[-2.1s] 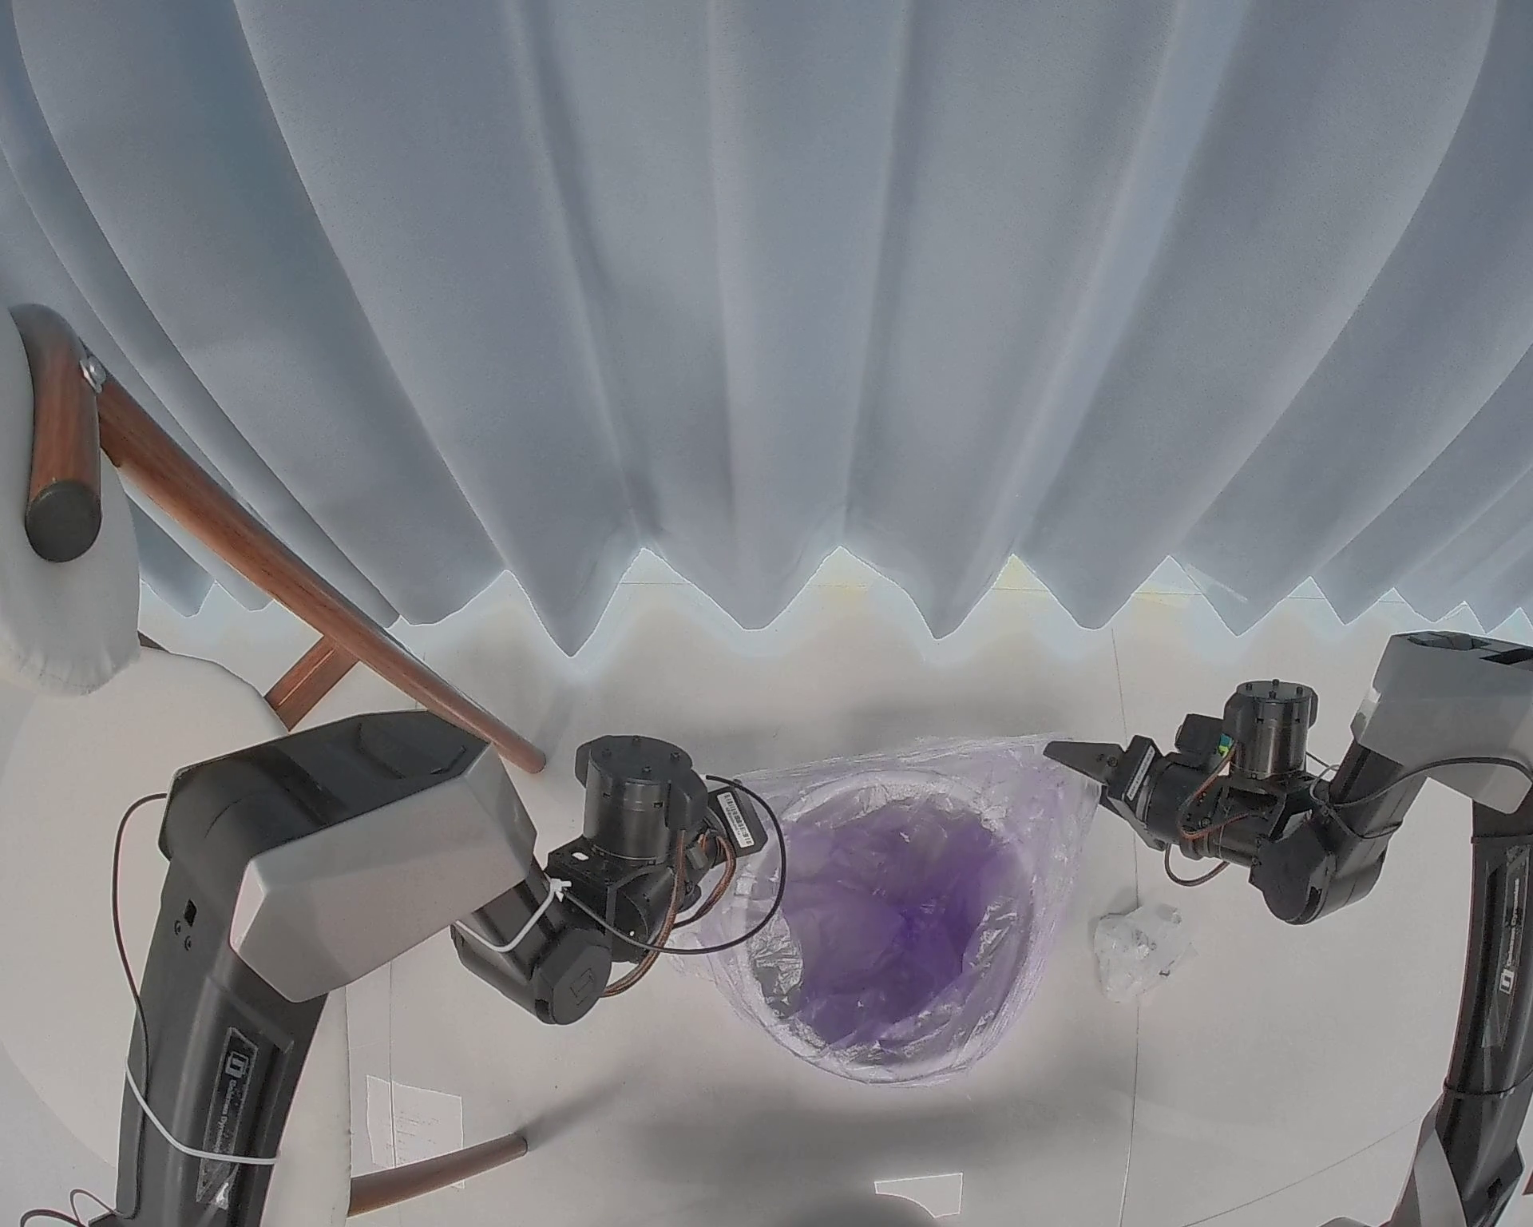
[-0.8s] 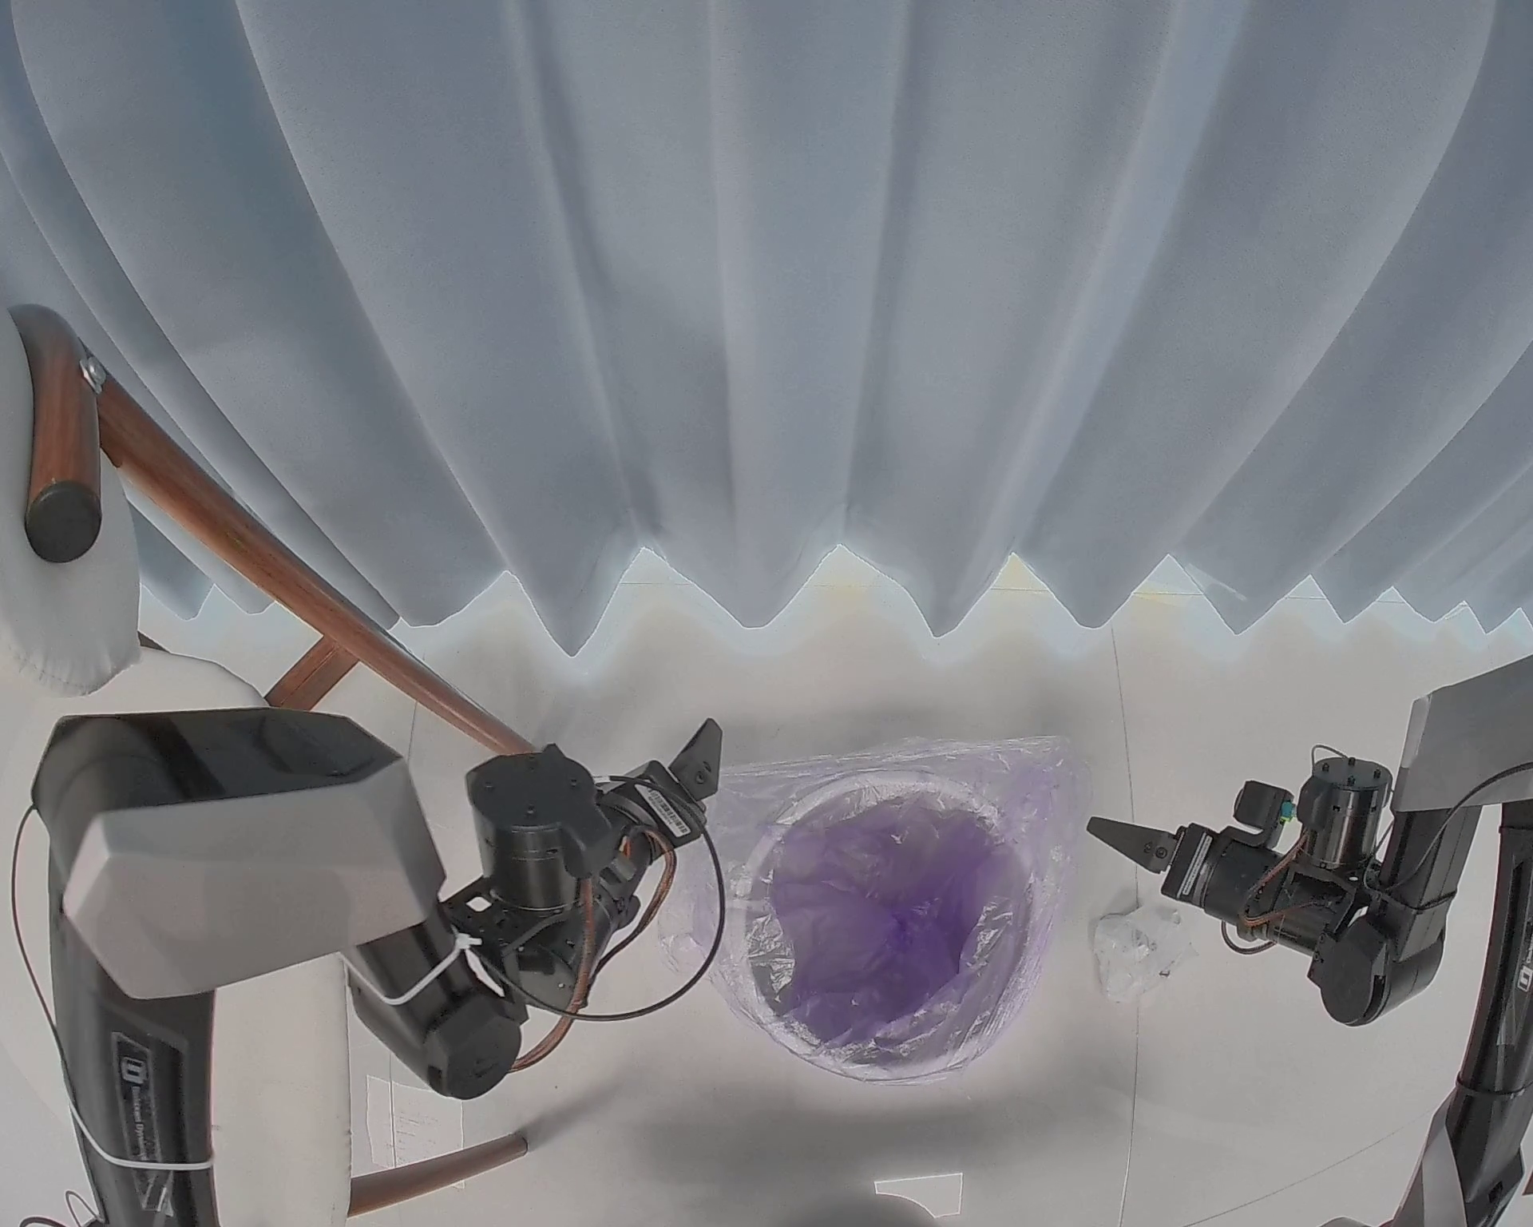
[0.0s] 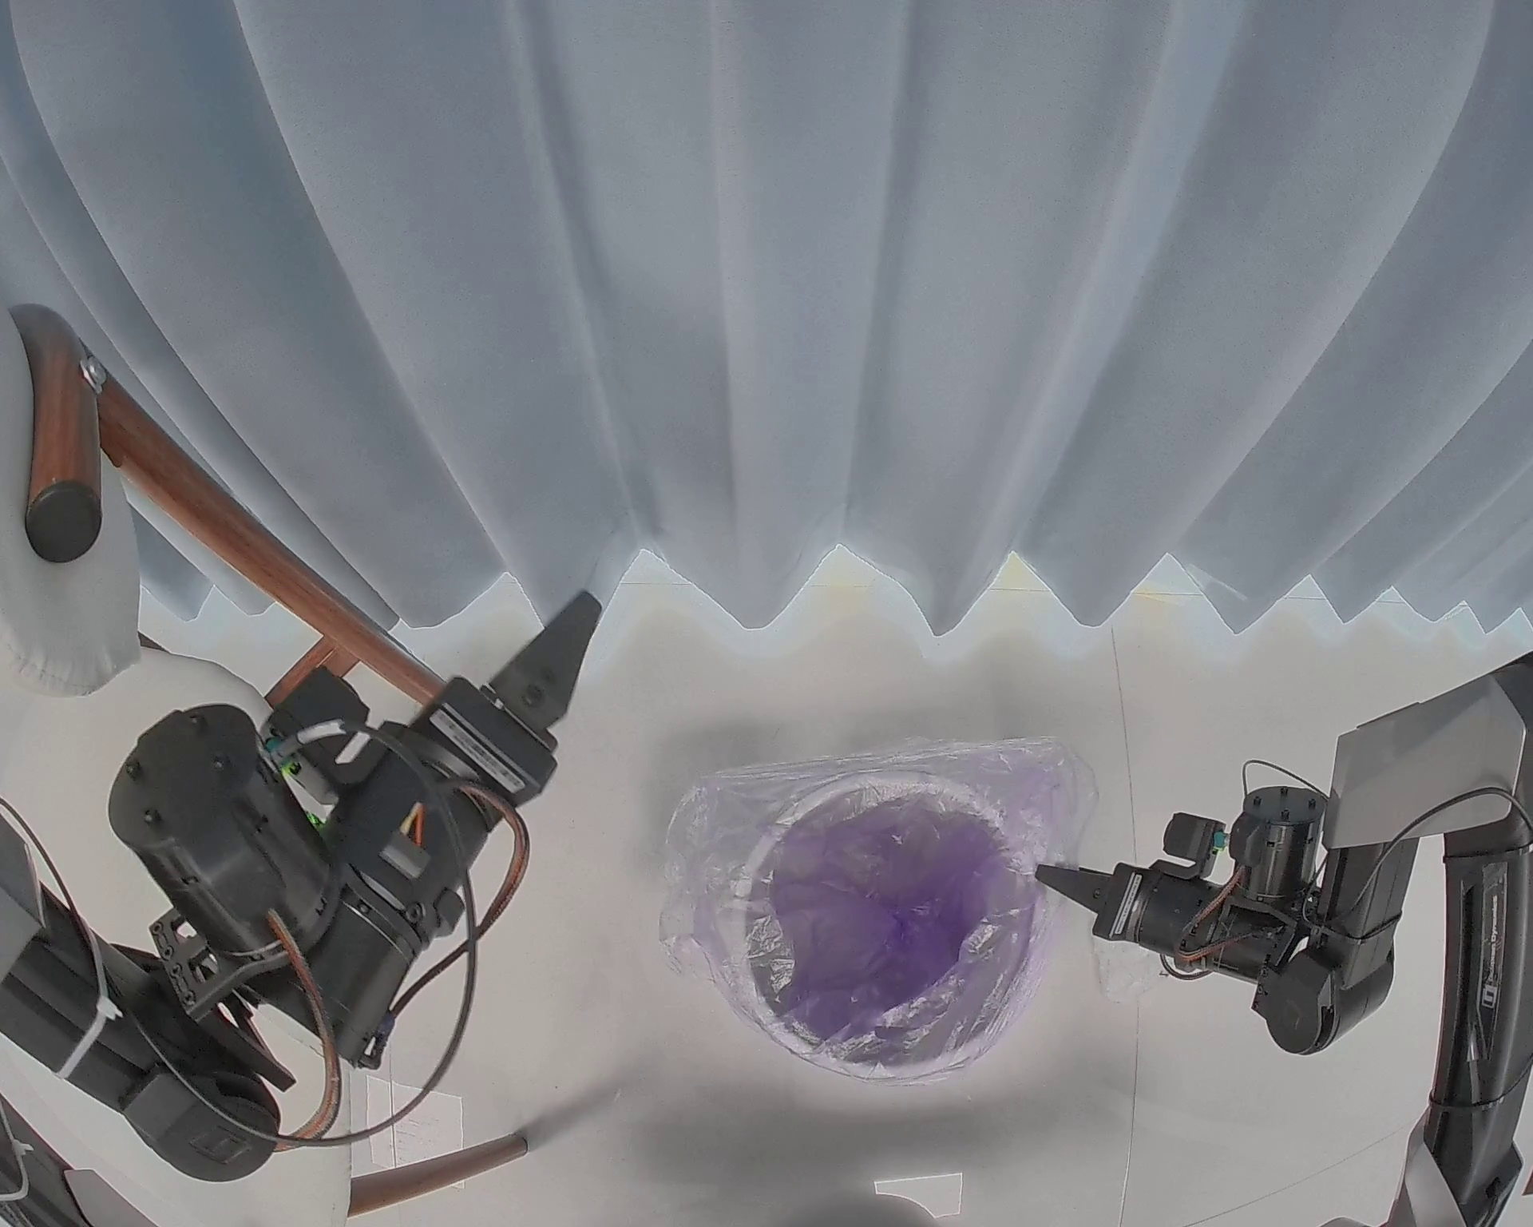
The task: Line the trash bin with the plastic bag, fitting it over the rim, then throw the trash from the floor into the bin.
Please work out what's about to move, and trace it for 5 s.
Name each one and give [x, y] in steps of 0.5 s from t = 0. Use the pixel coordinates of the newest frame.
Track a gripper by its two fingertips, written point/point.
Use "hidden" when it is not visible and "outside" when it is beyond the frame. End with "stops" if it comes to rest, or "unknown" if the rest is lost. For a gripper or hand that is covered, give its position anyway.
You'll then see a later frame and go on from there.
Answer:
purple plastic bag: [877, 903] [898, 903] [898, 920] [895, 904] [891, 887] [885, 795] [881, 737] stops
white round trash bin: [886, 923] [886, 923] [886, 923] [886, 906] [886, 889] [879, 799] [874, 742] stops
crumpled white paper: [1140, 949] [1140, 949] [1140, 949] [1140, 937] [1140, 925] [1131, 859] [1126, 816] stops
wooden chair with white cushions: [187, 815] [175, 820] [132, 858] [126, 860] [120, 863] [147, 716] [166, 624] stops
robot's left gripper: [490, 695]/[587, 608] [477, 557]/[484, 391] [500, 623]/[474, 462] [512, 760]/[473, 646] [566, 810]/[562, 708] [647, 885]/[686, 809] [590, 920]/[678, 959] [478, 844]/[544, 851] [365, 767]/[405, 752] [273, 767]/[307, 735] [267, 764]/[298, 735]
robot's right gripper: [1043, 877]/[1058, 879] [1090, 882]/[1093, 882] [1095, 934]/[1099, 934] [1082, 949]/[1133, 945] [1148, 876]/[1208, 895] [1170, 797]/[1235, 822] [1130, 811]/[1202, 819] [1138, 764]/[1207, 775] [1141, 799]/[1206, 809] [1134, 806]/[1199, 815] [1132, 806]/[1197, 815]

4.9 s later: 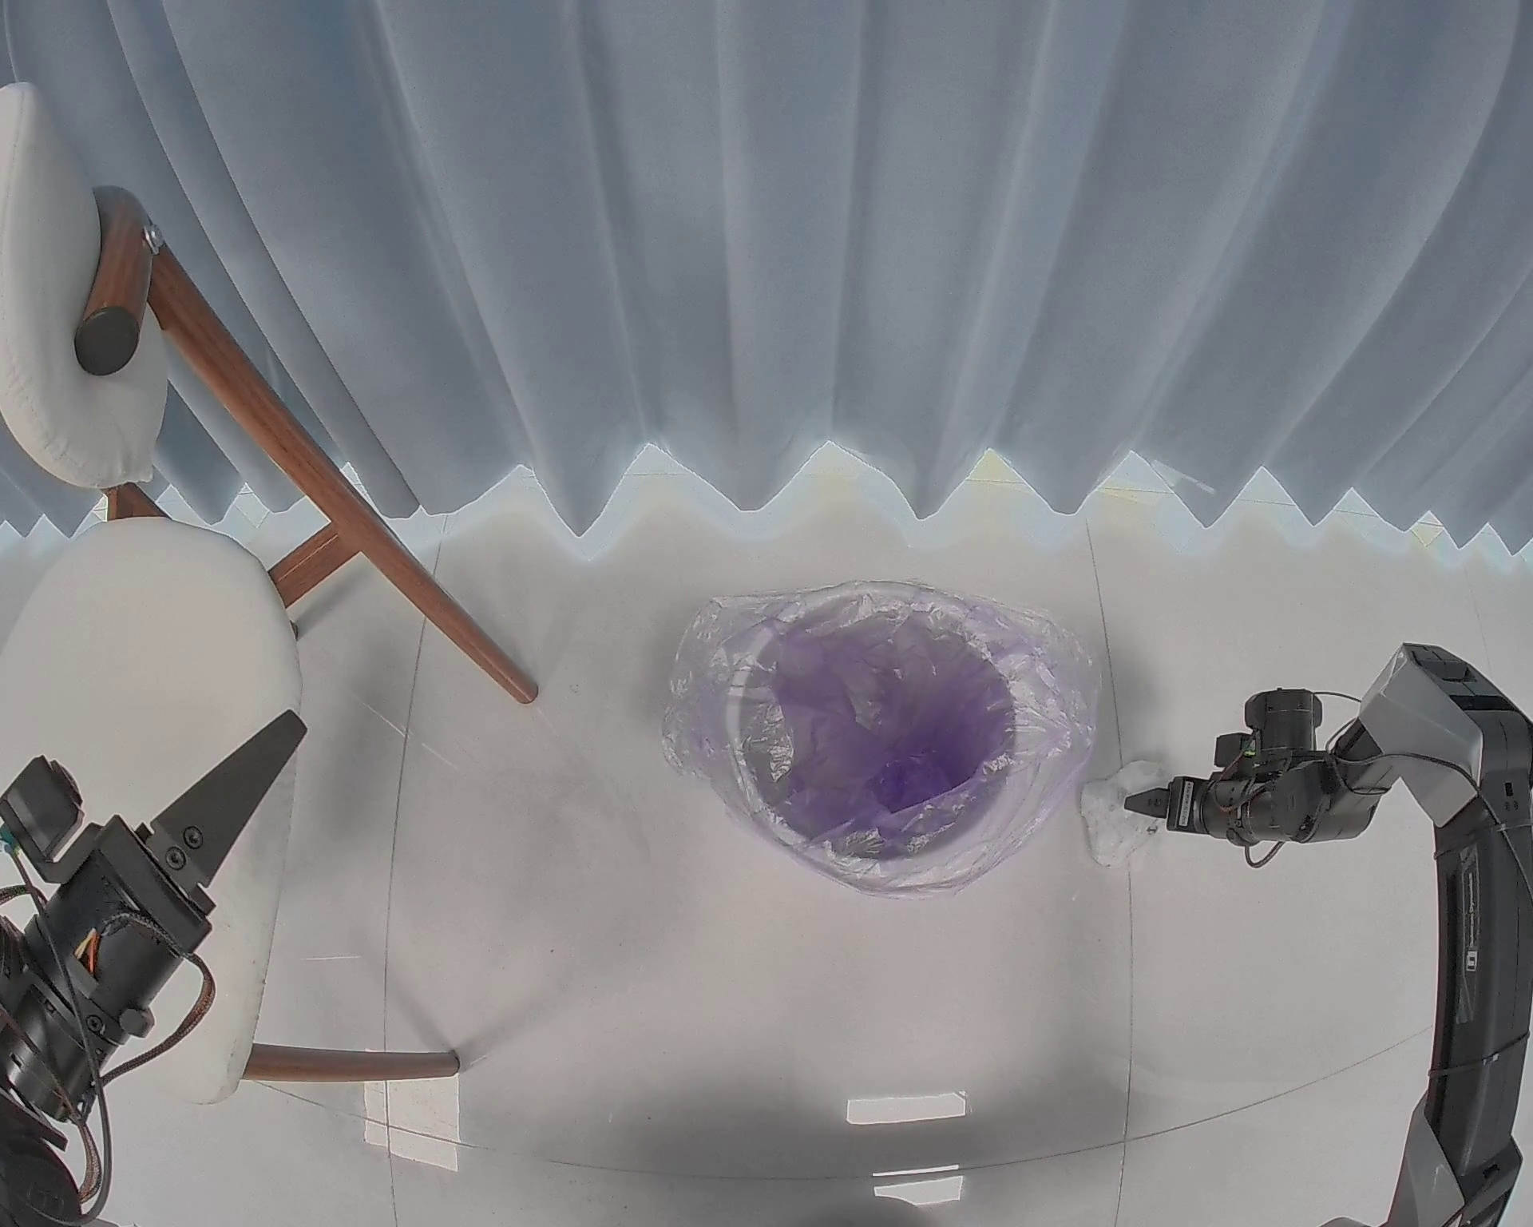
purple plastic bag: [881, 731] [881, 731] [881, 731] [880, 731] [875, 730] [868, 730] [865, 733] [865, 733] [867, 734] [890, 747] [942, 776]
white round trash bin: [874, 736] [874, 736] [874, 736] [874, 736] [874, 736] [874, 736] [874, 736] [874, 736] [879, 736] [910, 747] [969, 776]
robot's left gripper: [262, 761]/[292, 729] [424, 841]/[471, 847] [497, 850]/[567, 842] [499, 862]/[571, 851] [497, 868]/[569, 858] [488, 884]/[558, 877] [476, 894]/[544, 891] [473, 897]/[540, 895] [459, 916]/[523, 918] [436, 906]/[495, 903] [521, 879]/[565, 830]
robot's right gripper: [1132, 807]/[1197, 815] [1148, 723]/[1212, 741] [1093, 759]/[1162, 787] [1040, 779]/[1110, 801] [1060, 812]/[1064, 813] [1046, 845]/[1050, 844] [1018, 819]/[1089, 818] [1038, 732]/[1122, 744] [971, 714]/[1065, 712] [999, 728]/[1019, 727] [1128, 744]/[1139, 745]

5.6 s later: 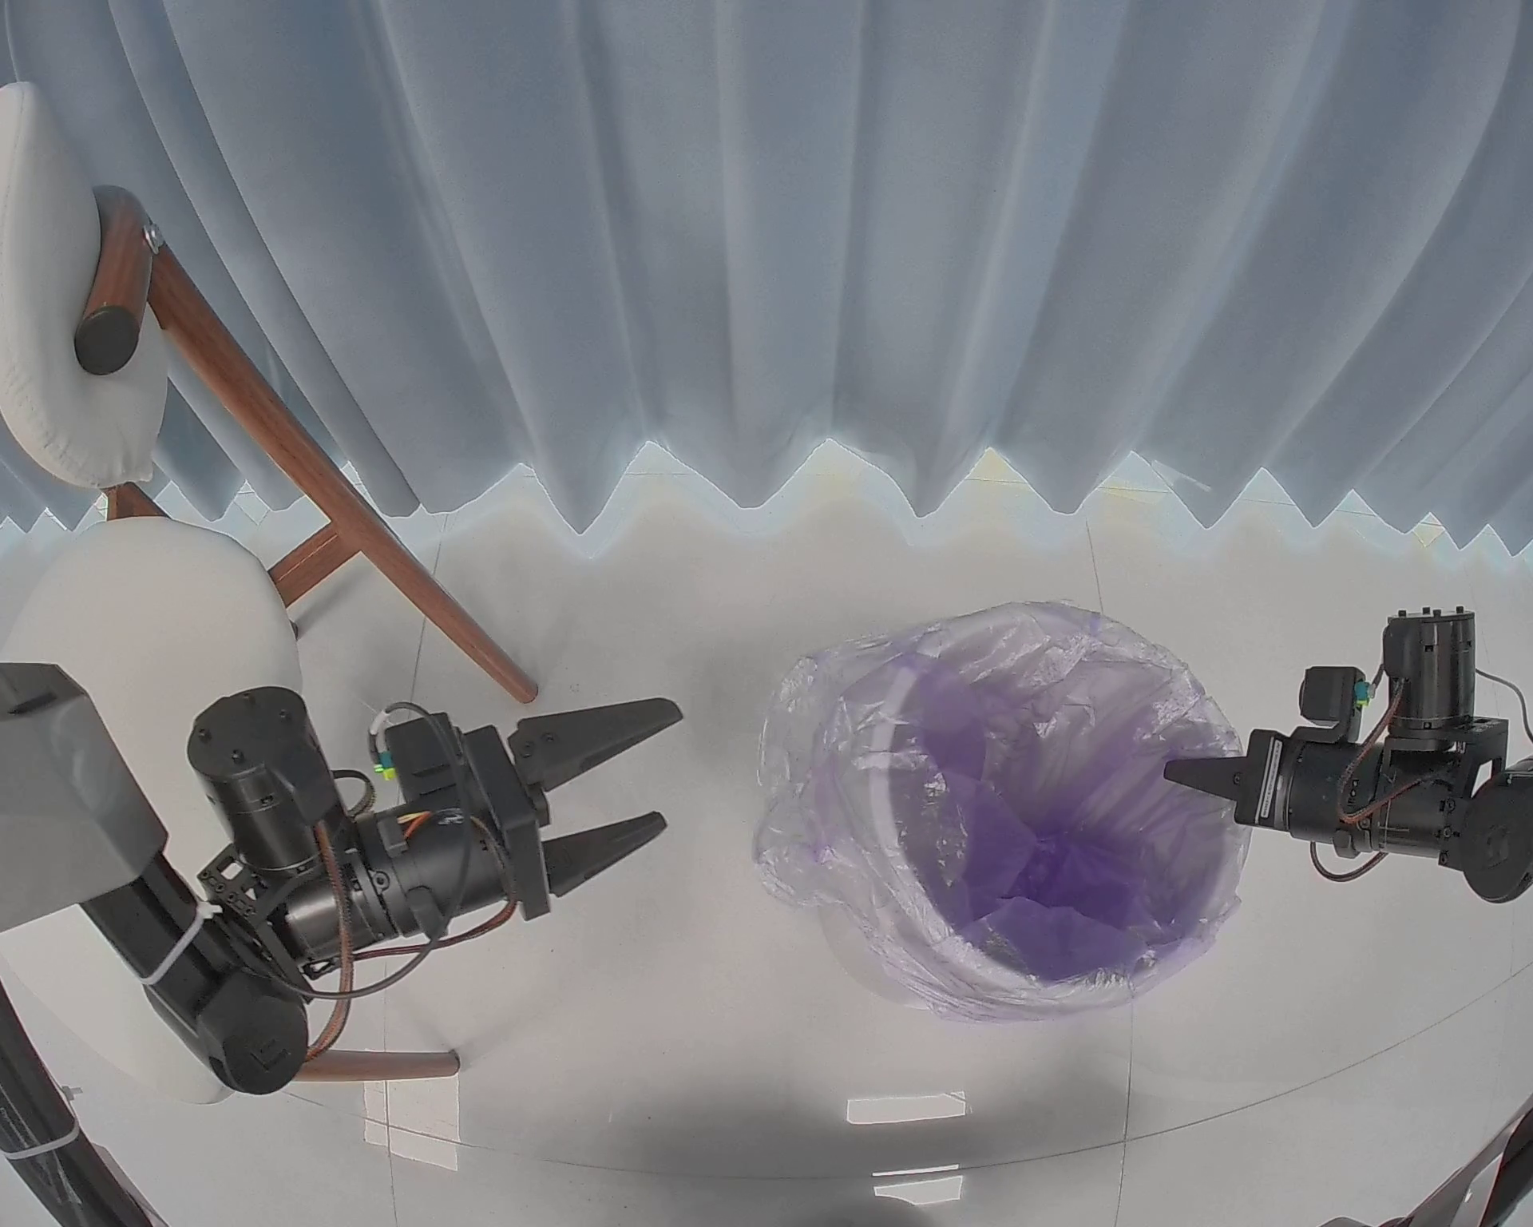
purple plastic bag: [1004, 810] [1007, 803] [1011, 789] [1010, 799] [1001, 833] [994, 858] [993, 863] [992, 868] [986, 881] [957, 880] [901, 825]
white round trash bin: [1040, 810] [1045, 805] [1047, 787] [1050, 798] [1055, 829] [1055, 845] [1052, 847] [1048, 850] [1025, 867] [979, 871] [928, 814]
robot's left gripper: [655, 815]/[670, 716] [768, 840]/[794, 747] [781, 797]/[783, 793] [740, 779]/[741, 774] [684, 794]/[686, 790] [681, 941]/[684, 939] [734, 981]/[757, 970] [628, 1019]/[704, 979] [583, 876]/[633, 833] [695, 886]/[815, 879] [734, 783]/[865, 763]
robot's right gripper: [1173, 775]/[1182, 777] [1178, 764]/[1187, 766] [1180, 757]/[1188, 761] [1191, 740]/[1198, 746] [1186, 784]/[1194, 784] [1180, 788]/[1189, 788] [1183, 773]/[1192, 774] [1182, 778]/[1191, 778] [1157, 788]/[1168, 784] [1101, 801]/[1114, 795] [1052, 764]/[1065, 763]

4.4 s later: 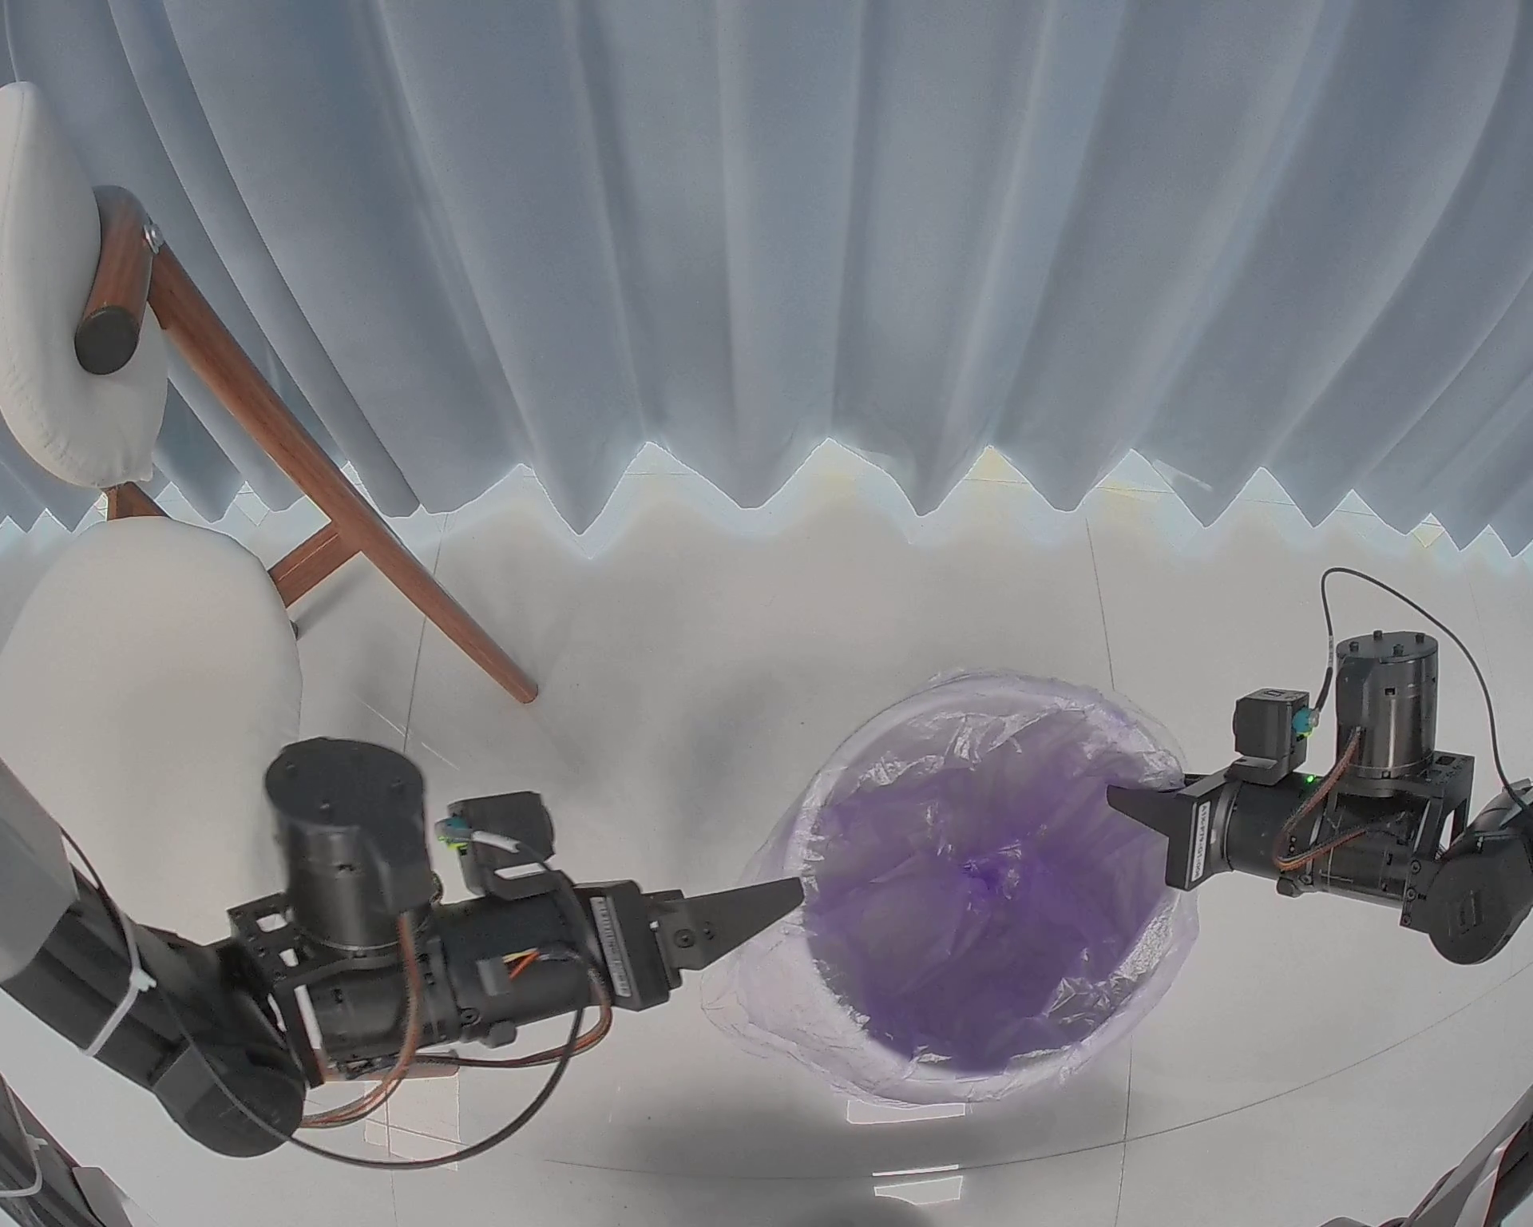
purple plastic bag: [968, 892] [912, 836] [873, 817] [866, 839] stops
white round trash bin: [989, 882] [938, 825] [898, 806] [888, 831] stops
crumpled white paper: hidden hidden [1126, 812] [1126, 812] [1126, 812] [1126, 812] [1126, 812] [1126, 812] [1126, 812] [1148, 776] [1184, 738]
robot's left gripper: [681, 900]/[793, 894] [741, 799]/[871, 781] [572, 664]/[685, 627] [467, 683]/[528, 692] [406, 679]/[452, 686] [393, 705]/[438, 718] [352, 732]/[392, 751] [316, 738]/[362, 736] [298, 730]/[343, 721] [293, 739]/[341, 727] [294, 780]/[358, 798]
robot's right gripper: [1114, 797]/[1127, 792] [1064, 785]/[1077, 782] [1003, 758]/[1014, 759] [998, 786]/[1010, 786] [994, 811]/[1011, 810] [998, 798]/[1082, 793] [1134, 763]/[1208, 778] [1141, 748]/[1213, 756] [1144, 799]/[1213, 805] [1167, 797]/[1173, 797] [1220, 730]/[1226, 730]

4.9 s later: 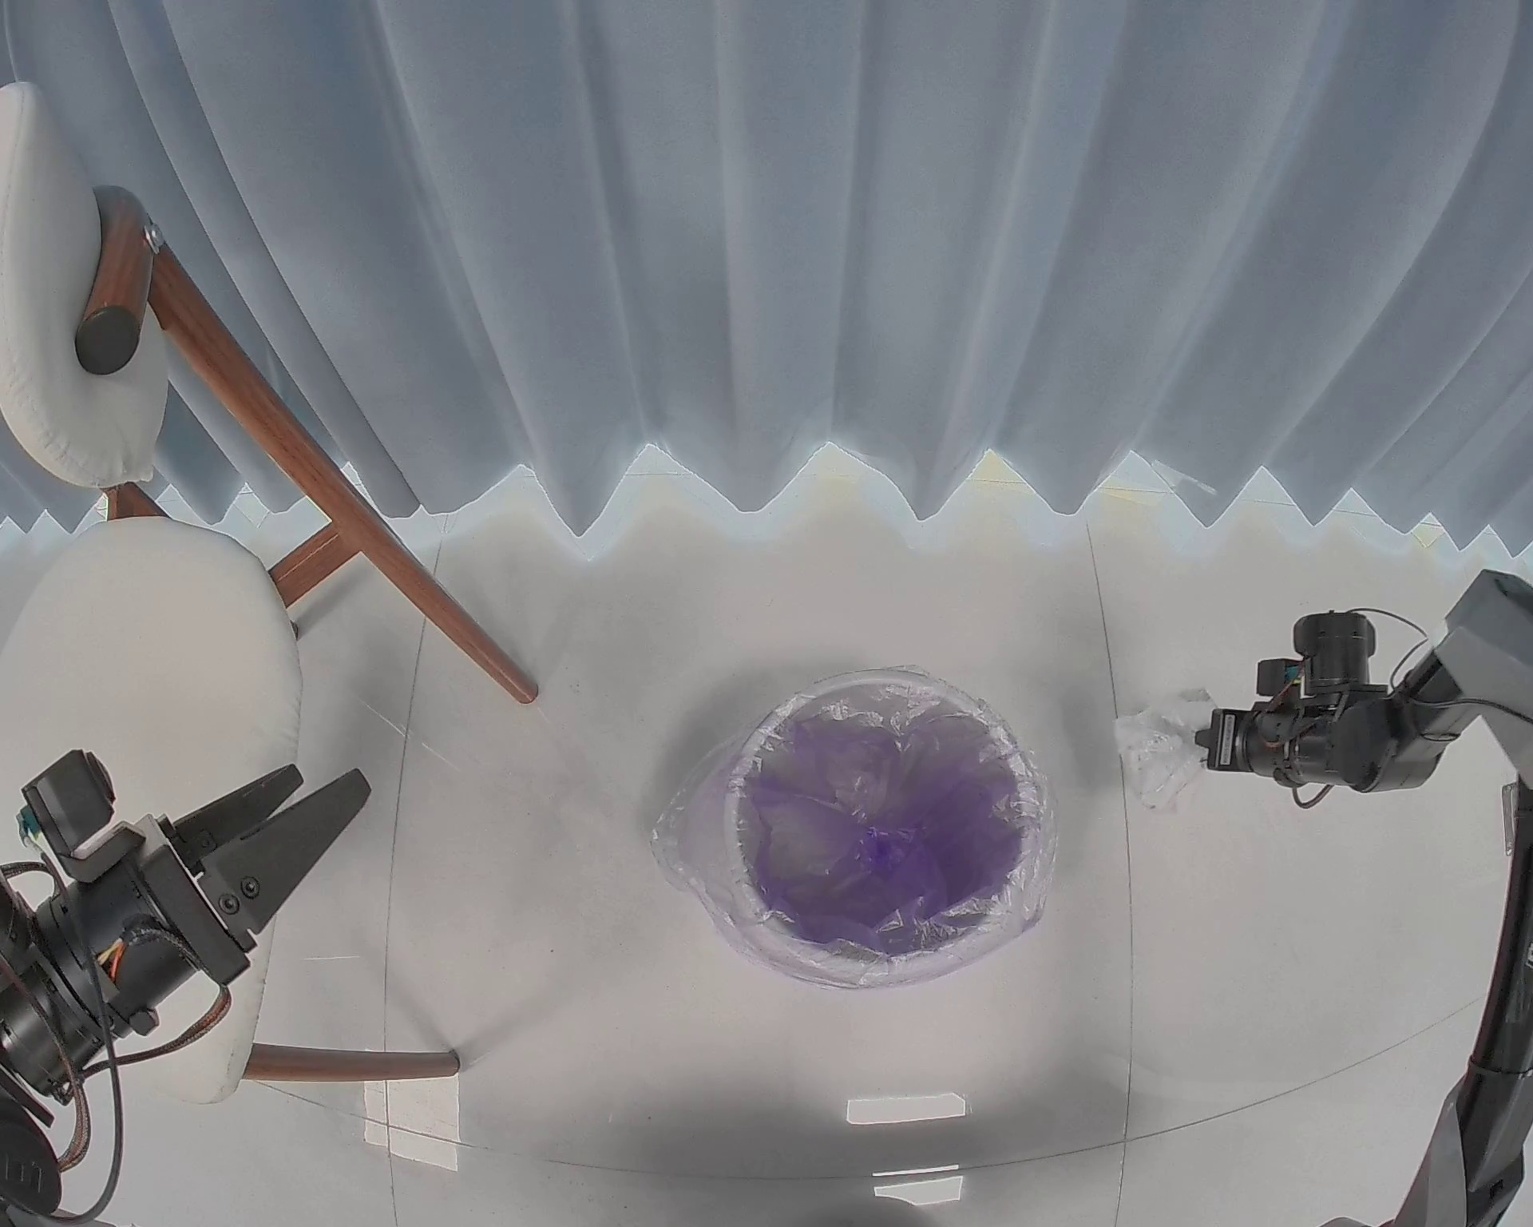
crumpled white paper: [1166, 748] [1235, 759] [1274, 860] [1144, 829] [1013, 798] [923, 786] [889, 802] [865, 812] stops
robot's left gripper: [296, 774]/[357, 787] [269, 806]/[341, 849] [163, 895]/[239, 958] [109, 1034]/[214, 1091] [104, 1031]/[212, 1105] [75, 1025]/[181, 1078] [75, 1029]/[189, 1095] stops
robot's right gripper: [1202, 742]/[1208, 742] [1294, 740]/[1301, 738] [1323, 867]/[1329, 862] [1186, 804]/[1192, 798] [1041, 778]/[1048, 773] [971, 782]/[978, 777] [930, 800]/[974, 770] [1005, 742]/[1096, 686] [1291, 803]/[1375, 745] [1412, 970]/[1494, 903] [1446, 1021]/[1527, 972]

